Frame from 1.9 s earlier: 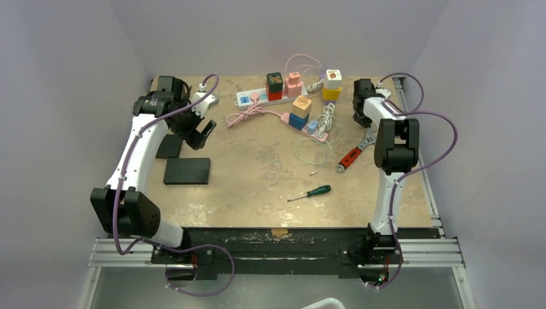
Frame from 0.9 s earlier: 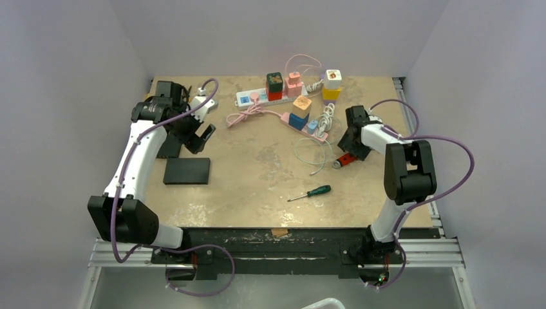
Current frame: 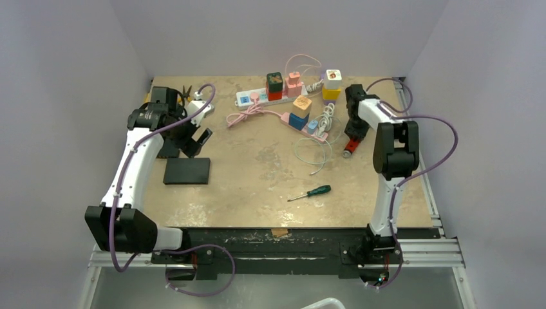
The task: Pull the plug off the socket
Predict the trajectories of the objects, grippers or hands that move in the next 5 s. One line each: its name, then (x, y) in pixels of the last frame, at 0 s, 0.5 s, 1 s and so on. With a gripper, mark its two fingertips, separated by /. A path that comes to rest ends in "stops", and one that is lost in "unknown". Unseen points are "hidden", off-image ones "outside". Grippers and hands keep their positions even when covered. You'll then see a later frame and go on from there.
red-handled adjustable wrench: (358, 137) (367, 114) stops
green-handled screwdriver: (311, 193) (311, 193) (311, 193) (316, 191) (323, 190) (330, 188) (337, 186) (346, 183) (358, 179) (369, 176) (376, 173)
robot's left gripper: (179, 135)/(199, 152) (177, 136)/(197, 153) (178, 137)/(198, 154) (178, 138)/(198, 155) (179, 142)/(199, 158) (178, 142)/(198, 158) (176, 145)/(197, 162) (176, 144)/(196, 162) (177, 145)/(196, 163) (181, 147)/(199, 164) (183, 144)/(202, 160)
robot's right gripper: (355, 139)/(361, 141) (364, 117)/(369, 119) (359, 119)/(379, 126) (320, 140)/(343, 145) (311, 187)/(331, 189) (307, 190)/(325, 194) (337, 180)/(341, 182) (367, 161)/(370, 164) (380, 169)/(384, 172) (365, 149)/(382, 160) (320, 111)/(345, 115)

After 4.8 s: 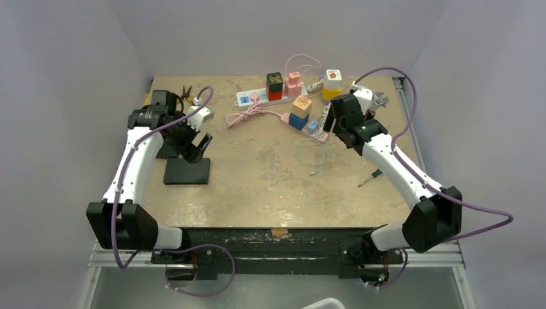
white power strip: (271, 96) (271, 96) (271, 96) (271, 96) (271, 96) (271, 96) (271, 96) (272, 99) (266, 113) (256, 130) (254, 132)
green and red cube plug: (274, 86) (274, 86) (274, 86) (274, 86) (274, 86) hidden (274, 87) (275, 89) (268, 104) (259, 119) (259, 120)
pink cube plug: (293, 85) (293, 85) hidden hidden (293, 85) (293, 85) (293, 85) (293, 86) (285, 96) (274, 108) (274, 108)
round pink plug with bundled cord: (247, 112) (247, 112) (247, 112) (247, 112) (248, 113) (249, 115) (249, 117) (249, 119) (248, 137) (248, 162) (247, 167)
pink strip with blue and tan cubes: (304, 121) (304, 121) (304, 121) (304, 121) (304, 121) (304, 121) hidden (304, 121) (301, 126) (298, 133) (299, 132)
white and yellow cube adapter: (332, 85) (332, 85) (332, 85) (332, 85) (332, 85) (332, 85) (332, 85) (331, 85) (318, 88) (302, 92) (302, 92)
robot's left gripper: (182, 145)/(201, 160) (183, 144)/(203, 159) (184, 145)/(203, 159) (185, 144)/(205, 157) (180, 136)/(201, 148) (223, 109)/(240, 121) (232, 116)/(247, 130) (238, 128)/(239, 129) (233, 154)/(234, 155) (233, 175)/(247, 190) (199, 146)/(218, 156)
robot's right gripper: (334, 124)/(357, 131) (296, 112)/(319, 109) (288, 108)/(309, 103) (261, 94)/(286, 86) (242, 119)/(262, 113) (258, 98)/(279, 96) (288, 103)/(309, 104) (305, 101)/(323, 103) (303, 111)/(318, 113) (290, 133)/(305, 132) (249, 154)/(263, 147)

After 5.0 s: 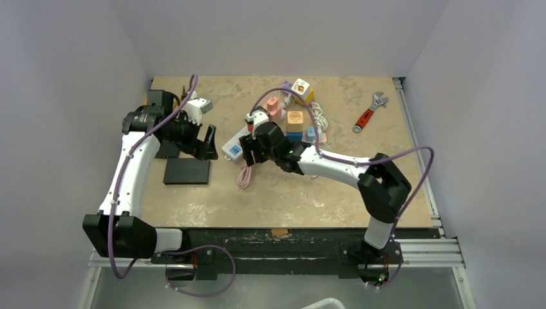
white power strip: (254, 132) (254, 132) (255, 134) (258, 140) (258, 145) (258, 144) (258, 142) (258, 139) (258, 137) stops
round pink plug with bundled cord: (247, 167) (248, 167) (250, 169) (257, 176) (258, 181) (258, 179) (258, 176) (258, 174) (257, 172) (261, 170) (269, 176)
pink strip with blue and tan cubes: (299, 132) (299, 132) (299, 133) (299, 134) (300, 135) (301, 137) (302, 137) (302, 137) (303, 137) (305, 138) (307, 139)
robot's left gripper: (198, 147)/(218, 157) (184, 139)/(208, 150) (188, 138)/(209, 148) (198, 146)/(218, 158) (209, 143)/(217, 169) (228, 157)/(225, 181) (234, 148)/(231, 169) (239, 151)/(235, 166) (240, 152)/(239, 158) (241, 152)/(239, 157) (238, 140)/(236, 147)
robot's right gripper: (245, 155)/(260, 147) (235, 150)/(248, 143) (247, 148)/(250, 146) (254, 156)/(255, 155) (254, 161)/(255, 160) (253, 160)/(255, 159) (254, 157)/(255, 157) (253, 152)/(254, 152) (253, 153)/(254, 152) (261, 145)/(262, 145) (272, 164)/(273, 164)

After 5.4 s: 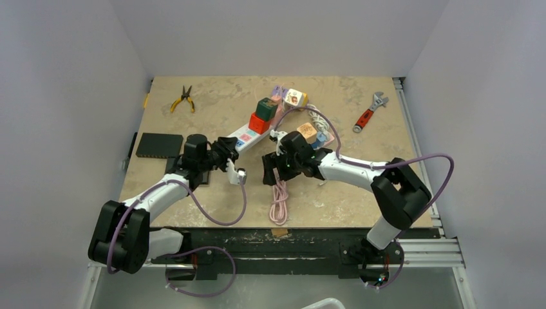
green and red cube plug: (263, 115) (259, 119) (258, 118) (257, 118) (256, 118) (256, 118) (257, 117) (258, 117) (259, 117) (268, 102) (276, 95)
robot's right gripper: (265, 181)/(281, 175) (262, 133)/(283, 127) (255, 133)/(273, 127) (250, 131)/(267, 125) (250, 129)/(259, 125) (249, 129)/(260, 125) (251, 128)/(262, 124) (253, 127)/(264, 124) (253, 125)/(265, 123) (260, 114)/(273, 111) (267, 106)/(281, 102)

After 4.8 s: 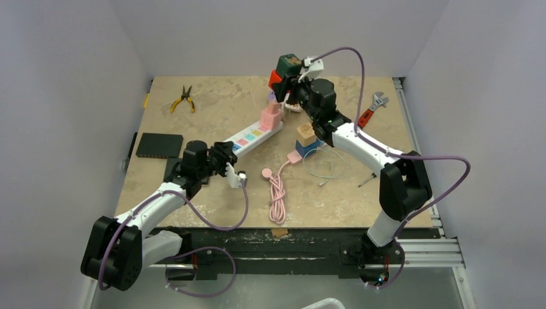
white power strip: (253, 137) (247, 130) stops
green and red cube plug: (285, 73) (267, 125) (261, 145) (254, 159) (260, 159) stops
pink cube plug: (270, 116) (263, 108) stops
round pink plug with bundled cord: (276, 196) (276, 196) (277, 197) (279, 197) (287, 199) stops
robot's left gripper: (231, 145)/(230, 151) (222, 136)/(222, 143) (217, 135)/(217, 142) (217, 134)/(217, 141) (217, 134)/(217, 141) (217, 135)/(217, 142) (216, 135)/(216, 142) stops
robot's right gripper: (274, 85)/(288, 83) (269, 145)/(282, 140) (255, 160)/(267, 155) (248, 171)/(259, 167) (255, 182)/(274, 175) (275, 174)/(295, 172) (281, 155)/(303, 154) (251, 118)/(273, 115) (249, 114)/(270, 112) (251, 114)/(264, 113) (254, 115)/(267, 113)

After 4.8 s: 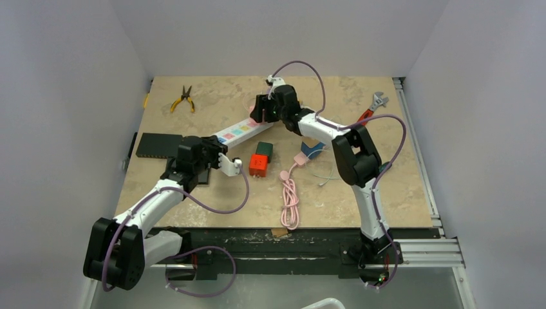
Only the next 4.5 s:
white power strip: (243, 131) (243, 131) (243, 132) (243, 132) (245, 128) (246, 126) (245, 130) (243, 125) (242, 119) (245, 121)
pink cube plug: (260, 110) (261, 110) (261, 110) (261, 110) (264, 105) (265, 103) (274, 83) (268, 98) (266, 123) (278, 140)
white and yellow cube adapter: hidden hidden hidden (289, 103) (294, 90) (295, 88) (290, 101) hidden (288, 101) (288, 102)
robot's left gripper: (216, 138)/(215, 145) (216, 139)/(215, 146) (216, 138)/(215, 145) (214, 139)/(214, 146) (215, 138)/(215, 145) (214, 136)/(214, 144) (212, 142)/(212, 150) (209, 132)/(209, 140) (205, 126)/(205, 135) (202, 134)/(203, 158)
robot's right gripper: (253, 116)/(265, 113) (255, 114)/(268, 113) (255, 113)/(268, 112) (256, 112)/(270, 111) (259, 109)/(272, 109) (257, 105)/(272, 101) (282, 72)/(296, 74) (253, 102)/(267, 99) (261, 128)/(275, 123) (272, 144)/(286, 140)

